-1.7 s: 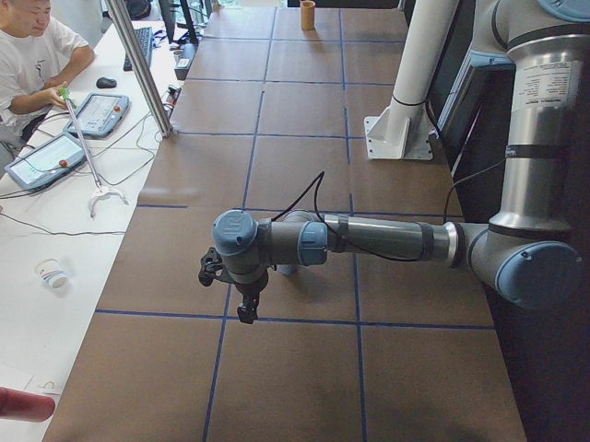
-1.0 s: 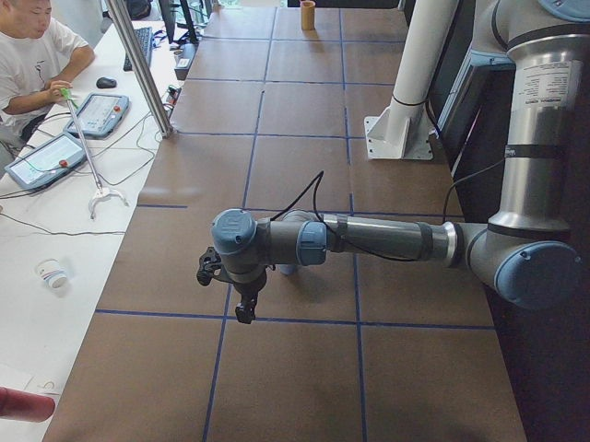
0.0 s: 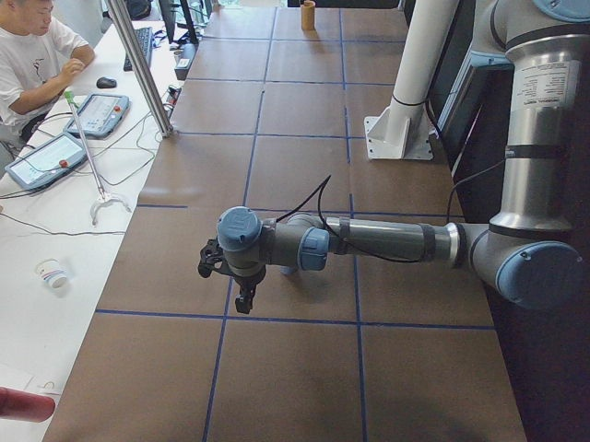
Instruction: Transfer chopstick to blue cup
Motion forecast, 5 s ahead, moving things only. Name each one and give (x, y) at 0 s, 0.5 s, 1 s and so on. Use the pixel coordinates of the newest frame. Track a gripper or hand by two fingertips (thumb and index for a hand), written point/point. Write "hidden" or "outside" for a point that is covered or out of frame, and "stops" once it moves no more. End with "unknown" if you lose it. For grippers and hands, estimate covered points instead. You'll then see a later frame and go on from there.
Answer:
blue cup: (288, 259) (288, 259) (288, 259) (288, 259) (282, 238) (276, 215) (274, 187) (291, 128) stops
hand on the left: (77, 63)/(84, 66) (85, 61)/(91, 64) (92, 59)/(99, 63) (93, 62)/(100, 69) stops
robot's left gripper: (249, 306)/(259, 274) (263, 295)/(269, 266) (273, 281)/(278, 254) (282, 279)/(288, 254) (287, 270)/(288, 263) (275, 231)/(275, 230) (275, 171)/(275, 170) (291, 132)/(291, 131) (293, 125)/(293, 124) stops

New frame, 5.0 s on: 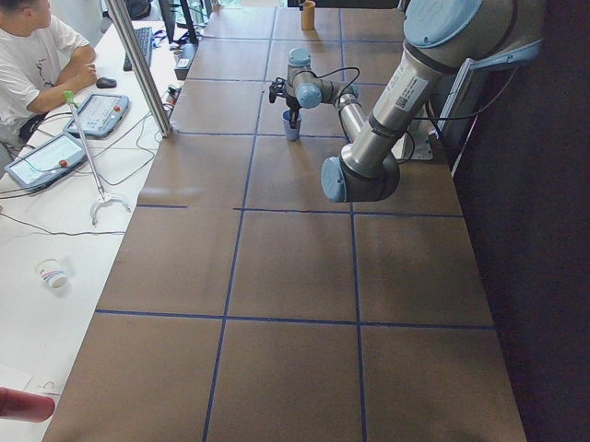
robot's left gripper: (294, 128)/(294, 125) (286, 120)/(289, 107) (274, 121)/(276, 103) (270, 125)/(272, 107) stops
robot's right gripper: (303, 11)/(298, 6) (303, 11)/(299, 7) (308, 2)/outside outside outside outside outside outside outside outside outside

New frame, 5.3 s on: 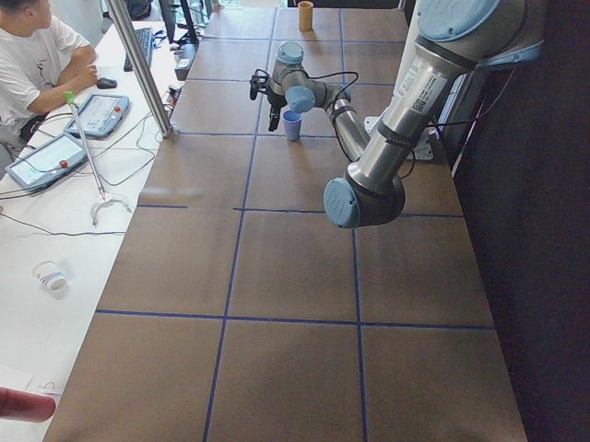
robot's left gripper: (271, 132)/(273, 114) (260, 138)/(261, 119) (255, 141)/(256, 122) (256, 145)/(256, 126) (256, 145)/(257, 126) (255, 143)/(256, 124) (246, 169)/(251, 151) (232, 227)/(245, 206) (213, 296)/(230, 269) (200, 315)/(218, 284) (208, 330)/(226, 298)
robot's right gripper: outside (270, 20)/(270, 20) (277, 63)/(277, 63) (279, 74)/(279, 73) (280, 83)/(280, 83) (282, 94)/(281, 91) (272, 69)/(271, 64) (269, 41)/(266, 34) (272, 15)/(267, 8) (280, 8)/(274, 2) (281, 5)/outside

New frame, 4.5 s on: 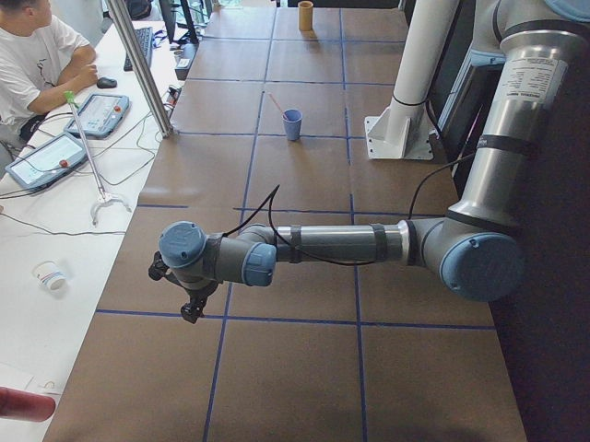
robot's left gripper: (202, 314)/(220, 284) (206, 328)/(224, 296) (215, 341)/(232, 308) (232, 324)/(243, 290) (249, 312)/(257, 280) (259, 318)/(266, 285) (258, 313)/(266, 281) (259, 313)/(267, 280) (259, 310)/(267, 278) stops
robot's right gripper: (279, 8)/(274, 2) (281, 5)/outside (282, 2)/outside outside (284, 0)/outside outside (293, 1)/outside (302, 2)/outside (303, 4)/outside (301, 5)/outside (299, 6)/outside

